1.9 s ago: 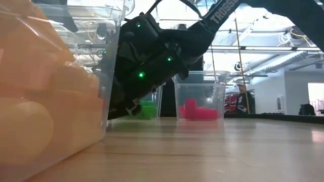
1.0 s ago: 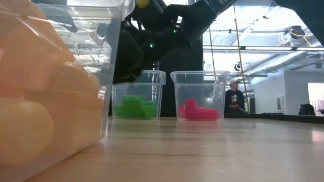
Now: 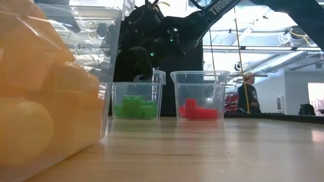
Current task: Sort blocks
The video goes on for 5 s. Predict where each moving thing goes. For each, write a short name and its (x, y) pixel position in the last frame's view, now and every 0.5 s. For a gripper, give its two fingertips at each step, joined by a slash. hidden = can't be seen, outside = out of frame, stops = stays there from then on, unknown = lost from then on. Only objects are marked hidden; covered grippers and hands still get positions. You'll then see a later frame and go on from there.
robot's left gripper: (78, 31)/(78, 31) (78, 32)/(78, 32) (78, 32)/(78, 32) (78, 32)/(78, 32) (78, 32)/(78, 32) (78, 32)/(78, 32) (78, 32)/(78, 32) (78, 32)/(78, 32) (78, 32)/(78, 32) (82, 2)/(82, 2) outside
robot's right gripper: (88, 78)/(85, 76) (59, 89)/(58, 89) (63, 116)/(59, 114) (59, 123)/(58, 121) (69, 115)/(69, 117) (105, 44)/(104, 48) outside outside outside outside outside

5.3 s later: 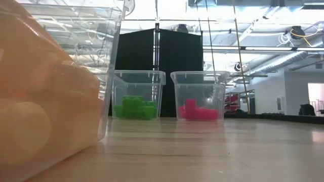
robot's left gripper: outside outside (47, 6)/(47, 6) (72, 29)/(72, 29) (84, 50)/(84, 50) (82, 49)/(82, 49) stops
robot's right gripper: outside outside outside outside/(261, 13) (273, 10)/(258, 29) (273, 28)/(257, 43) stops

